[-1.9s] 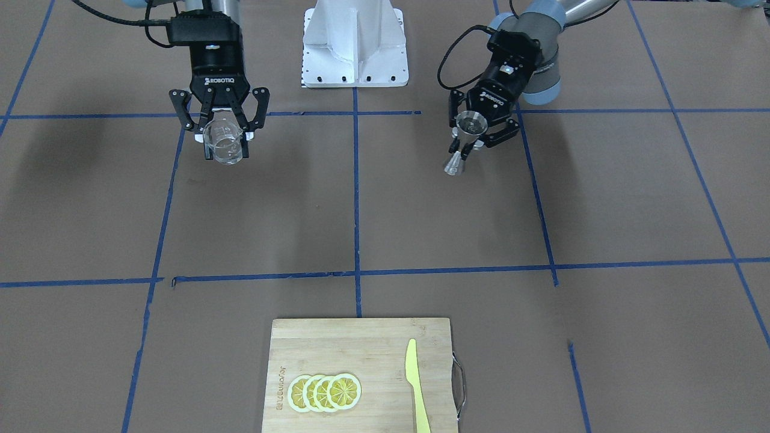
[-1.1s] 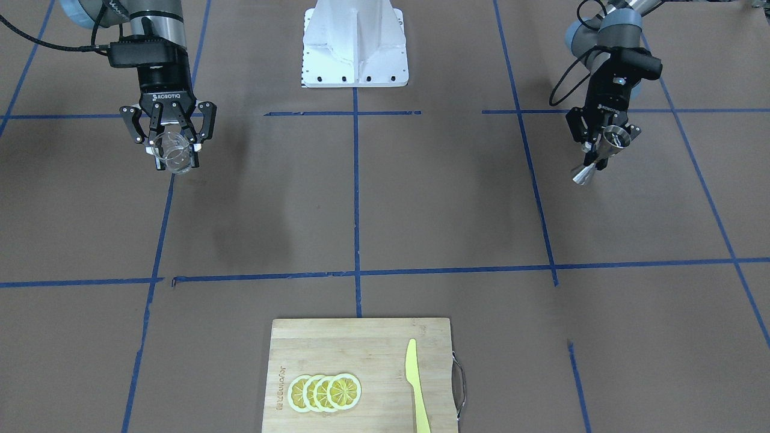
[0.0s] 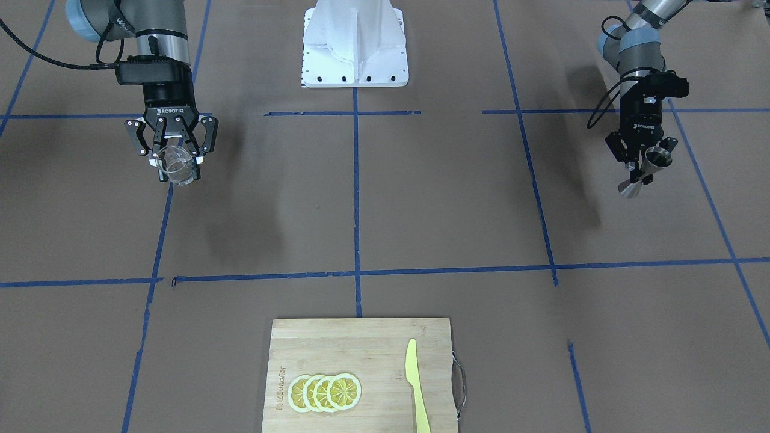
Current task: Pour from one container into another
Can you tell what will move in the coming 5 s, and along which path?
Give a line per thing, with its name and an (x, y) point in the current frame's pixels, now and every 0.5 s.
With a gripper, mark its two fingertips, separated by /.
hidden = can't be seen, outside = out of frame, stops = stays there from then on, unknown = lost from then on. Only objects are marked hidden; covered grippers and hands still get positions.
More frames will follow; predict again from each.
steel double-cone jigger: (644, 172) (632, 173) (622, 173) (616, 171) (610, 170) stops
robot's left gripper: (646, 183)/(636, 182) (631, 183)/(622, 182) (616, 181)/(606, 179) (611, 180)/(602, 178) (609, 179)/(600, 178) (608, 179)/(599, 177) (607, 179)/(597, 177) (618, 178)/(587, 171) (629, 174)/(590, 166) (636, 168)/(596, 161) (629, 157)/(590, 149)

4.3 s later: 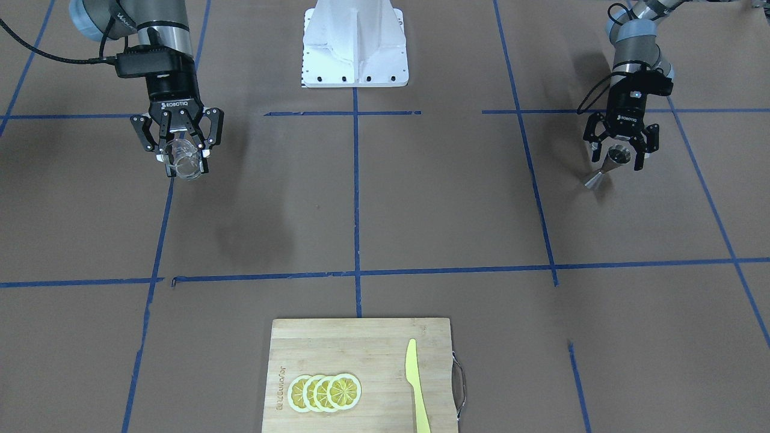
small clear glass cup: (185, 158) (185, 156) (186, 156) (186, 155) (186, 154) (186, 154) (186, 154) (186, 155) (186, 167) (182, 180) (179, 189)
robot's left gripper: (636, 170)/(596, 162) (632, 163)/(592, 155) (630, 147)/(592, 138) (658, 138)/(621, 129) (690, 136)/(653, 127) (727, 148)/(686, 142) (764, 191)/(712, 186) outside/(749, 229) outside/(766, 238) outside outside
robot's right gripper: (202, 178)/(173, 181) (201, 177)/(172, 180) (201, 174)/(172, 177) (202, 174)/(173, 177) (203, 174)/(173, 177) (203, 174)/(174, 178) (204, 174)/(174, 178) (204, 174)/(175, 178) (208, 180)/(179, 183) (196, 199)/(169, 201) (196, 208)/(171, 207)

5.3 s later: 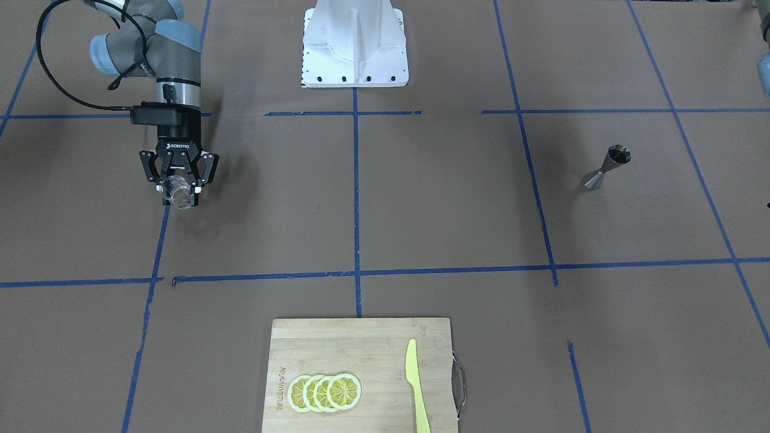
small clear glass cup: (179, 192) (176, 190) (170, 188) (164, 187) (161, 186) (156, 186) stops
robot's right gripper: (194, 210)/(170, 210) (186, 209)/(162, 209) (184, 206)/(160, 206) (178, 204)/(155, 204) (174, 204)/(151, 204) (170, 204)/(146, 204) (164, 203)/(141, 203) (165, 202)/(141, 203) (172, 200)/(142, 200) (174, 198)/(141, 199) (177, 189)/(134, 191)

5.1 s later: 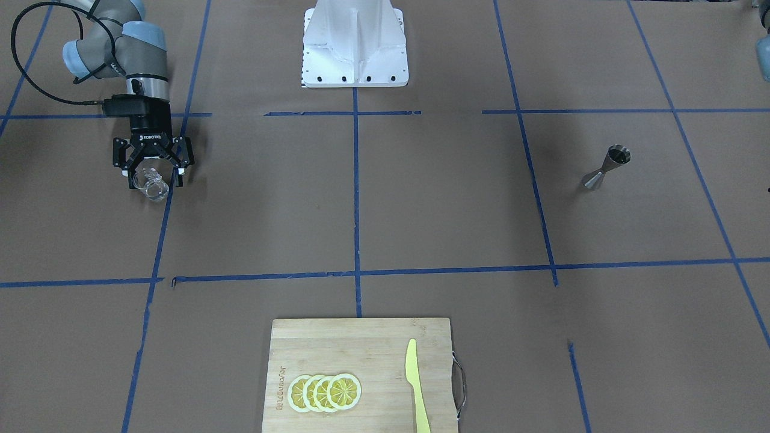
robot's right gripper: (173, 183)/(130, 185) (165, 161)/(121, 165) (158, 141)/(113, 147) (133, 153)/(83, 158) (85, 167)/(29, 173) (2, 178)/outside outside outside outside outside outside

